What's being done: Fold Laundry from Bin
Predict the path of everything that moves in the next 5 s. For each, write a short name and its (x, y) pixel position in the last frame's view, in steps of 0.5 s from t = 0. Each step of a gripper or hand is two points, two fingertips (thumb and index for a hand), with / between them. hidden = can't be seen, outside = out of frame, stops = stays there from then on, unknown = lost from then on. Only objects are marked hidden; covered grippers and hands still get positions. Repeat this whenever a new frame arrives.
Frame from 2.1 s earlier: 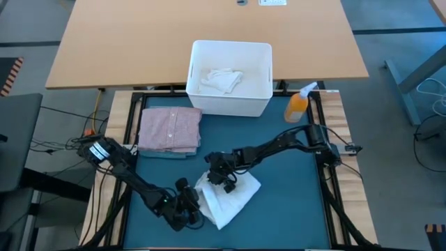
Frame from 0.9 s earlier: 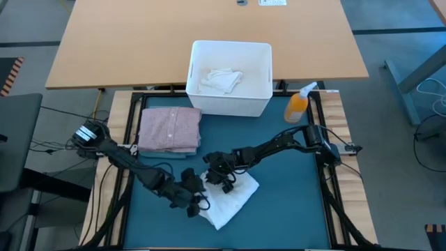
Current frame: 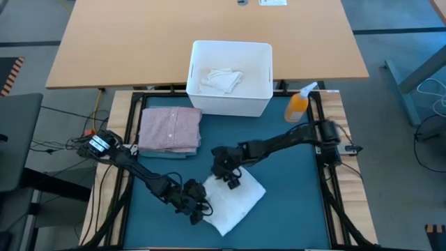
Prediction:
white collared shirt: (230, 199) (230, 197) (231, 195) (229, 192) (229, 191) stops
robot's left gripper: (204, 203)/(206, 208) (206, 203)/(207, 209) (207, 199)/(209, 205) (205, 187)/(207, 193) (203, 191)/(205, 197) (190, 192)/(192, 198) (196, 189)/(198, 195) (194, 191)/(196, 197) (206, 189)/(207, 195) (194, 182)/(196, 188) (189, 186)/(192, 191)
robot's right gripper: (215, 181)/(211, 172) (223, 180)/(221, 173) (227, 166)/(227, 165) (230, 164)/(230, 164) (233, 168)/(233, 168) (233, 200)/(233, 200) (230, 209)/(230, 209) stops

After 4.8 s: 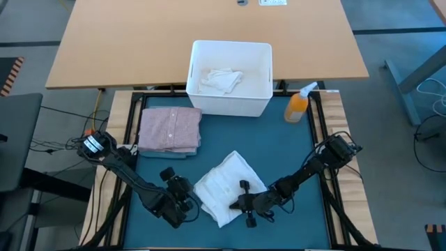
robot's left gripper: (188, 180)/(191, 185) (193, 190)/(195, 196) (196, 185)/(199, 191) (200, 184)/(200, 185) (196, 188)/(196, 188) (192, 187)/(193, 190) (188, 180)/(190, 186) (204, 188)/(206, 195) (204, 186)/(206, 192) (213, 185)/(215, 192) (220, 214)/(217, 223)
robot's right gripper: (230, 208)/(230, 208) (230, 208)/(230, 208) (230, 209)/(230, 209) (231, 210)/(231, 209) (231, 210)/(231, 209) (231, 210)/(231, 209) (231, 210)/(231, 209) (231, 211)/(231, 210) (231, 213)/(231, 212) (256, 223)/(255, 221) (259, 218)/(256, 213)

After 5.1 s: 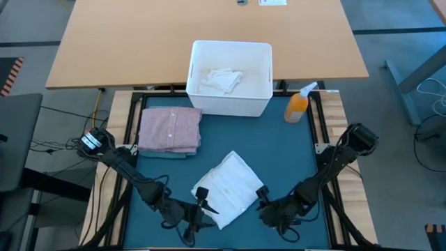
white collared shirt: (229, 190) (229, 190) (227, 188) (228, 188) (231, 187) (232, 195) (234, 196) (236, 198) (236, 203) (224, 209) (216, 204)
robot's left gripper: (220, 214)/(217, 225) (215, 211)/(211, 222) (213, 204)/(208, 212) (211, 200)/(209, 204) (217, 206)/(217, 206) (218, 213)/(218, 214) (219, 208)/(219, 208) (220, 208)/(220, 208) (224, 203)/(224, 203) (227, 180)/(227, 180) (224, 174)/(224, 177)
robot's right gripper: (259, 218)/(255, 211) (259, 217)/(254, 206) (256, 214)/(252, 203) (254, 214)/(251, 203) (256, 220)/(252, 208) (260, 223)/(256, 211) (257, 207)/(256, 196) (241, 179)/(241, 179) (228, 190)/(228, 190) (213, 209)/(213, 209) (206, 211)/(206, 211)

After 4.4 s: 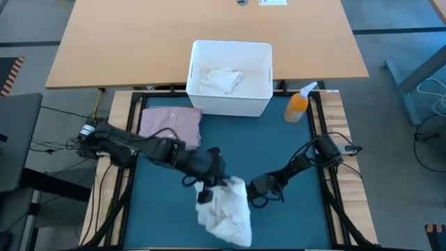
white collared shirt: (225, 210) (218, 205) (210, 200) (203, 189) (204, 167) (218, 160) (228, 161) (231, 161) (234, 160) (233, 159) (223, 159)
robot's left gripper: (230, 184)/(230, 184) (225, 177)/(225, 178) (214, 163)/(214, 167) (186, 123)/(188, 127) (183, 153)/(182, 158) (182, 154)/(181, 158) (197, 159)/(197, 164) (211, 163)/(208, 169) (222, 158)/(219, 163) (221, 159)/(221, 160) (215, 159)/(214, 159)
robot's right gripper: (215, 206)/(215, 206) (209, 208)/(209, 208) (200, 208)/(200, 208) (196, 192)/(196, 192) (195, 173)/(195, 173) (210, 161)/(209, 161) (222, 163)/(222, 163) (222, 163)/(222, 162) (221, 161)/(221, 161) (219, 156)/(219, 156) (217, 141)/(217, 141)

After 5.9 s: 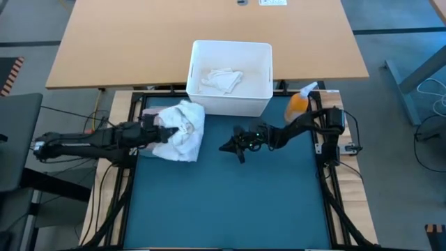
white collared shirt: (178, 132) (169, 128) (165, 126) stops
human hand: outside outside outside outside outside outside outside outside (249, 235)/(261, 224) (239, 234)/(249, 223) (229, 234)/(238, 222)
robot's left gripper: (180, 127)/(180, 127) (160, 120)/(161, 120) (155, 122)/(158, 122) (144, 113)/(152, 116) (168, 108)/(175, 113) (173, 103)/(180, 108) (174, 103)/(181, 107) (169, 95)/(177, 100) (183, 104)/(190, 110) (185, 105)/(191, 113) (186, 106)/(192, 113)
robot's right gripper: (219, 148)/(219, 148) (219, 154)/(219, 153) (219, 157)/(219, 157) (217, 155)/(217, 154) (197, 143)/(197, 142) (190, 136)/(190, 136) (192, 149)/(192, 148) (212, 97)/(213, 96) (227, 67)/(228, 65) (218, 84)/(223, 76) (214, 102)/(216, 94)

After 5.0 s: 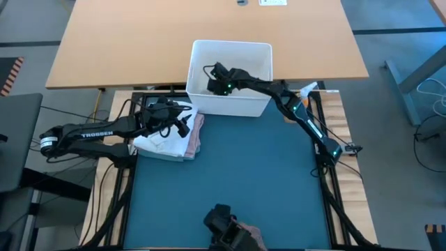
small white cloth: (219, 82) (212, 80) (212, 78) (243, 133) (251, 166) (240, 178) (236, 182) (235, 184) (237, 186) (242, 188) (245, 190)
robot's left gripper: (186, 106)/(192, 113) (186, 106)/(191, 114) (186, 106)/(191, 114) (182, 105)/(188, 113) (205, 147)/(205, 157) (221, 171)/(221, 181) (231, 184)/(232, 194) (235, 183)/(235, 193) (234, 182)/(235, 193) (236, 186)/(236, 198) (238, 180)/(238, 192)
robot's right gripper: (214, 102)/(216, 94) (210, 84)/(210, 83) (216, 57)/(216, 56) (253, 117)/(252, 117) (257, 164)/(256, 163) (238, 188)/(238, 184) (249, 198)/(248, 189) (264, 195)/(263, 186) (258, 190)/(258, 187) (252, 188)/(251, 188) (246, 195)/(246, 195)

